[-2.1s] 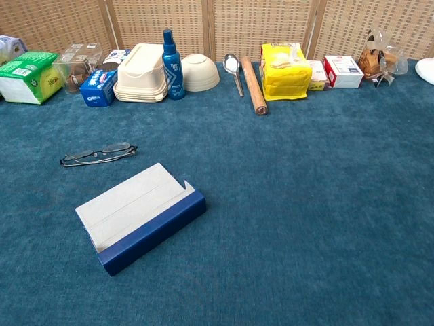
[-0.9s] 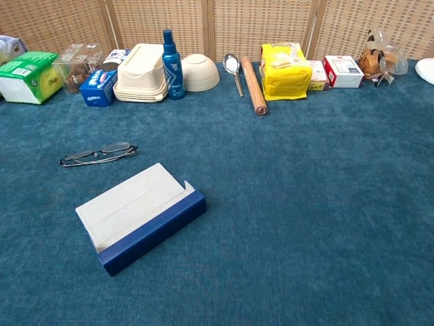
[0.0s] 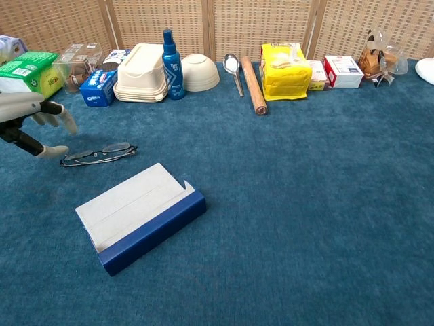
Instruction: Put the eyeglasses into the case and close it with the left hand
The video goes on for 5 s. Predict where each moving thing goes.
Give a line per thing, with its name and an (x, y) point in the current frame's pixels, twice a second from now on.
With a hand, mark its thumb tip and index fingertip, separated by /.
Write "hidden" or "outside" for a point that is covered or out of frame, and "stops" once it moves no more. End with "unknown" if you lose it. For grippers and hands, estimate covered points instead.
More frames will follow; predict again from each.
thin-framed eyeglasses: (98, 155) (98, 155) (97, 156) (94, 158) (91, 154) (94, 148) (112, 156) (119, 180) (134, 197) stops
left five-fingered robot hand: (67, 149)/(75, 132) (94, 157)/(101, 143) (101, 157)/(102, 148) (99, 154)/(95, 152) (95, 151)/(92, 149) (97, 144)/(94, 143) (116, 153)/(112, 151) (123, 176)/(120, 174) (134, 187)/(136, 185) (133, 179)/(140, 176) (131, 157)/(139, 162)

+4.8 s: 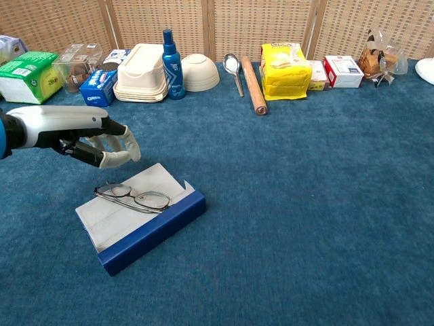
thin-framed eyeglasses: (132, 198) (132, 198) (133, 200) (138, 206) (141, 210) (141, 210) (142, 219) (142, 221) (142, 221) (151, 226) (153, 227)
left five-fingered robot hand: (129, 156)/(137, 160) (136, 160)/(143, 167) (132, 178)/(138, 182) (131, 194)/(139, 199) (125, 186)/(137, 190) (128, 198)/(138, 201) (128, 216)/(139, 217) (126, 209)/(138, 209) (115, 223)/(123, 223) (121, 238)/(133, 238) (118, 210)/(133, 209)

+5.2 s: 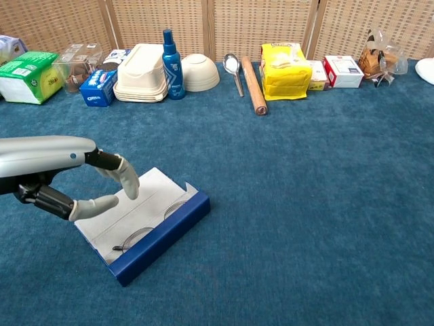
thin-framed eyeglasses: (154, 228) (154, 228) (154, 228) (154, 228) (154, 228) (157, 225) (171, 211) (186, 198) stops
blue folding glasses case: (142, 224) (142, 224) (142, 224) (142, 224) (142, 224) (145, 222) (158, 210) (169, 200) stops
left five-fingered robot hand: (117, 199)/(133, 198) (97, 198)/(139, 136) (91, 242)/(140, 163) (86, 263)/(140, 184) (85, 269)/(142, 193) (107, 272)/(163, 197) (146, 254)/(194, 179) (180, 222)/(213, 150) (189, 173)/(213, 122) (199, 162)/(225, 134) (216, 192)/(243, 167)

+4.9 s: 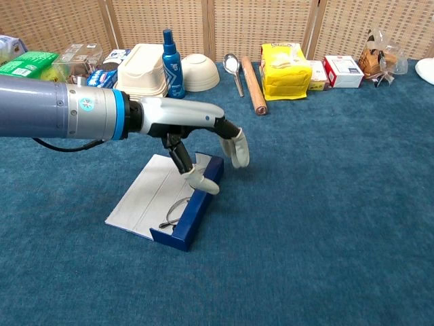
thin-framed eyeglasses: (186, 198) (184, 197) (161, 200) (141, 205) (140, 206) (138, 207) (130, 214) (115, 225) (106, 232) (105, 233) (105, 241)
blue folding glasses case: (169, 200) (165, 201) (139, 208) (120, 224) (119, 225) (117, 227) (108, 238) (97, 253) (90, 263) (89, 264) (92, 272)
left five-fingered robot hand: (218, 191)/(244, 166) (211, 198)/(238, 174) (168, 194)/(196, 170) (122, 197)/(153, 172) (100, 201)/(132, 173) (116, 181)/(142, 154) (101, 201)/(132, 175) (74, 218)/(109, 191) (54, 225)/(91, 196) (45, 225)/(84, 194) (37, 242)/(82, 206)

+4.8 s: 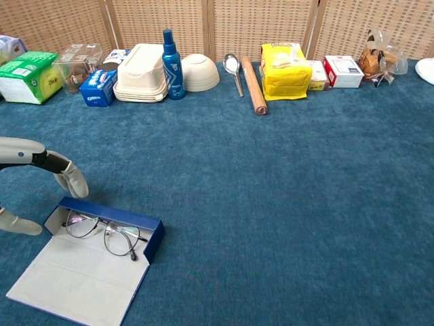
thin-framed eyeglasses: (104, 234) (106, 252) (111, 260) (111, 260) (111, 260) (100, 271) (92, 277) stops
blue folding glasses case: (89, 266) (98, 280) (106, 287) (106, 287) (106, 287) (91, 299) (81, 306) stops
left five-fingered robot hand: (41, 230)/(81, 197) (31, 259)/(82, 220) (35, 267)/(87, 226) (87, 251)/(134, 213) (94, 267)/(143, 226) (73, 287)/(131, 241) (62, 289)/(122, 242) (64, 248)/(119, 197) (27, 228)/(77, 166) outside outside

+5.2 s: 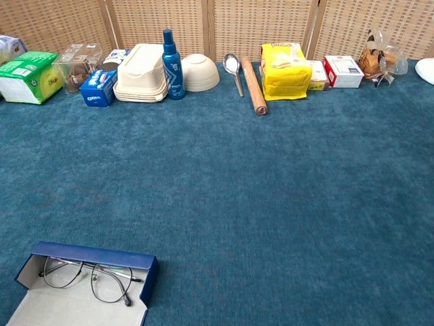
thin-framed eyeglasses: (89, 278) (89, 278) (89, 278) (89, 278) (89, 278) (90, 278) (95, 274) (102, 267) (108, 261) stops
blue folding glasses case: (79, 308) (79, 308) (79, 308) (79, 308) (79, 308) (80, 307) (88, 303) (97, 294) (102, 282) (103, 274) (103, 271)
left five-fingered robot hand: outside (0, 325)/(19, 281) (0, 325)/(20, 285) (0, 325)/(23, 304) (5, 325)/(39, 322) (27, 325)/(65, 306) (44, 325)/(84, 309) (52, 325)/(95, 300) (43, 325)/(90, 277) (37, 322)/(84, 273) (36, 316)/(85, 271)

